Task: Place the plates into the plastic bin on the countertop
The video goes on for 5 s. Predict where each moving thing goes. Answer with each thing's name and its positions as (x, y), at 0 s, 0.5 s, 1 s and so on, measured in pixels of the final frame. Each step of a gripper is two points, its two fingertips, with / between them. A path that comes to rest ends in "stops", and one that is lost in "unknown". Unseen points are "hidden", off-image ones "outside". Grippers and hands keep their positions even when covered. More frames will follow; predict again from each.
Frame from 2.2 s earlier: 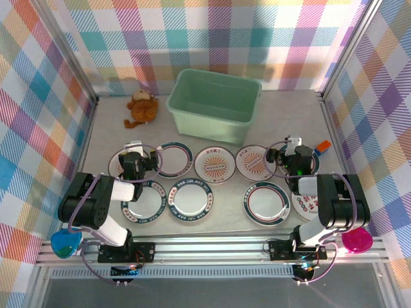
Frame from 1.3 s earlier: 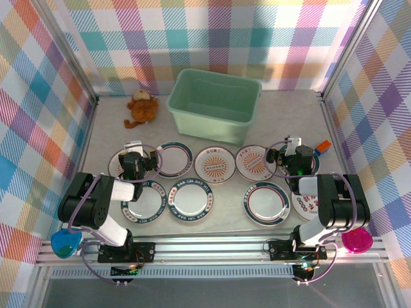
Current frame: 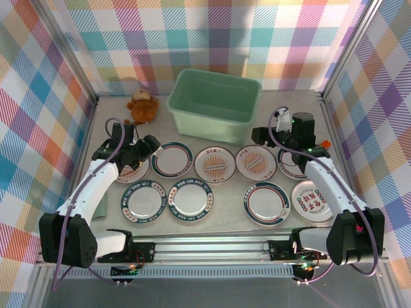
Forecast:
white plate with green and red rim: (172, 160) (172, 160) (172, 160) (172, 159) (174, 158) (176, 154) (170, 152) (161, 145) (154, 122) (165, 112) (181, 105)
robot's left gripper: (143, 158)/(156, 145) (151, 171)/(162, 158) (154, 172)/(165, 161) (155, 172)/(166, 162) (158, 170)/(166, 163) (161, 168)/(165, 165) (161, 161)/(162, 160) (148, 153)/(149, 153) (136, 133)/(137, 133) (149, 114)/(149, 114) (170, 109)/(170, 108)
robot's right gripper: (253, 131)/(266, 130) (245, 137)/(256, 136) (246, 139)/(256, 137) (245, 141)/(255, 139) (245, 140)/(255, 138) (245, 139)/(255, 138) (245, 138)/(254, 137) (238, 131)/(245, 131) (226, 115)/(230, 116) (213, 105)/(216, 107) (213, 102)/(217, 104)

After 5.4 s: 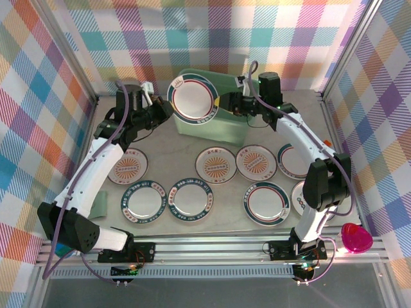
white plate with green and red rim: (193, 99) (199, 97) (202, 95) (204, 91) (206, 81) (205, 89) (201, 95) (199, 99) (201, 103) (203, 108) (204, 115)
robot's left gripper: (174, 108)/(174, 108) (177, 106)/(178, 106) (181, 105)/(181, 105) (174, 102)/(188, 92) (159, 98)/(173, 89) (169, 103)/(181, 96) (174, 108)/(180, 104) (175, 114)/(180, 110) (177, 116)/(185, 111) stops
robot's right gripper: (215, 103)/(219, 106) (221, 100)/(226, 102) (222, 102)/(224, 103) (225, 98)/(226, 99) (225, 86)/(226, 86) (222, 94)/(222, 94) (217, 99)/(217, 99) (216, 100)/(217, 101) (218, 104)/(218, 104) (218, 109)/(218, 109) (217, 115)/(217, 115)

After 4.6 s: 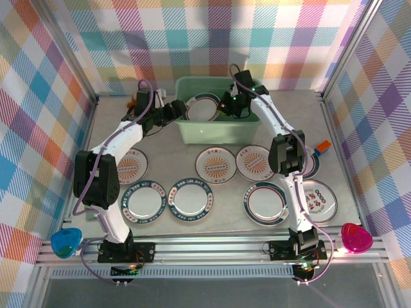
white plate with green and red rim: (203, 109) (204, 116) (204, 121) stops
robot's left gripper: (176, 115)/(186, 109) (176, 115)/(187, 109) (178, 116)/(189, 110) (175, 118)/(189, 111) (162, 113)/(178, 106) (114, 148)/(128, 135) (104, 171)/(119, 158) (105, 177)/(121, 166) (110, 178)/(124, 168) (110, 178)/(122, 169) (111, 178)/(118, 173)
robot's right gripper: (218, 110)/(218, 111) (217, 117)/(217, 117) (217, 120)/(220, 122) (212, 116)/(228, 125) (212, 98)/(229, 106) (209, 92)/(226, 97) (207, 102)/(224, 106) (208, 105)/(224, 109) stops

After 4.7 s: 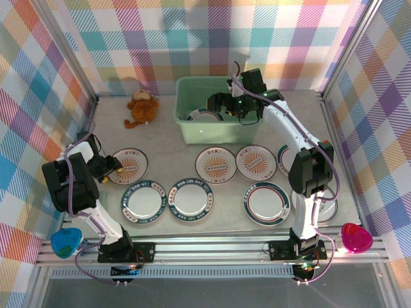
white plate with orange sunburst: (127, 166) (132, 164) (136, 162) (139, 152) (143, 142) (152, 107) (168, 76) (196, 67) (199, 69) (202, 71) (204, 78)
robot's left gripper: (110, 178)/(121, 171) (115, 176)/(120, 172) (118, 173)/(121, 171) (124, 162)/(124, 162) (126, 148)/(127, 148) (119, 117)/(119, 116) (150, 87)/(150, 87) (177, 78)/(177, 78) (183, 81)/(184, 81) (184, 81)/(184, 80) (175, 86)/(186, 79)
robot's right gripper: (208, 107)/(225, 111) (208, 107)/(225, 112) (208, 106)/(225, 111) (208, 106)/(225, 111) (207, 105)/(224, 110) (208, 101)/(219, 104) (209, 81)/(216, 82) (218, 76)/(223, 79) (218, 73)/(221, 75) (221, 74)/(221, 75) (221, 78)/(222, 78)

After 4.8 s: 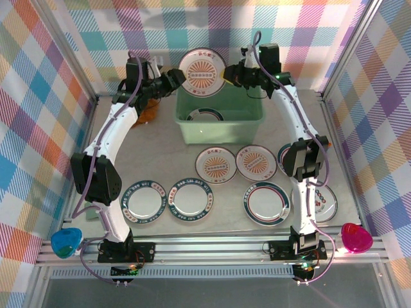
white plate with orange sunburst: (202, 73) (207, 86) (209, 98) (207, 107) (205, 116) (206, 120) stops
robot's left gripper: (181, 83)/(187, 77) (165, 86)/(178, 79) (154, 98)/(167, 91) (163, 105)/(175, 98) (168, 107)/(180, 100) (168, 107)/(180, 101) (160, 108)/(173, 102) (149, 124)/(160, 117) (159, 152)/(168, 146) (176, 155)/(184, 150) (183, 163)/(192, 159)
robot's right gripper: (221, 76)/(222, 76) (224, 85)/(225, 86) (225, 103)/(226, 103) (221, 112)/(221, 112) (219, 116)/(220, 117) (219, 120)/(220, 121) (215, 118)/(223, 123) (212, 114)/(225, 123) (213, 94)/(228, 101) (213, 92)/(229, 98) (213, 92)/(230, 97)

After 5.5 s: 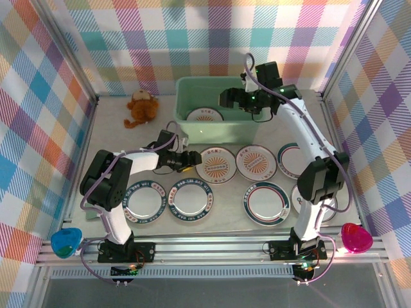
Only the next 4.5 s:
white plate with orange sunburst: (215, 165) (215, 165) (216, 165) (215, 163) (212, 160) (212, 159) (216, 147) (220, 133) (220, 124) (220, 118)
robot's left gripper: (193, 166)/(202, 162) (198, 166)/(207, 163) (198, 166)/(201, 165) (198, 161)/(199, 160) (195, 157)/(195, 157) (194, 156)/(194, 156) (196, 146)/(196, 146) (199, 128)/(199, 128) (197, 120)/(197, 120) (197, 115)/(197, 115)
robot's right gripper: (222, 102)/(240, 106) (233, 101)/(250, 106) (236, 104)/(253, 109) (237, 106)/(254, 111) (238, 105)/(255, 111) (238, 104)/(254, 110) (239, 105)/(251, 107) (240, 114)/(247, 114) (239, 116)/(244, 117) (240, 115)/(242, 115)

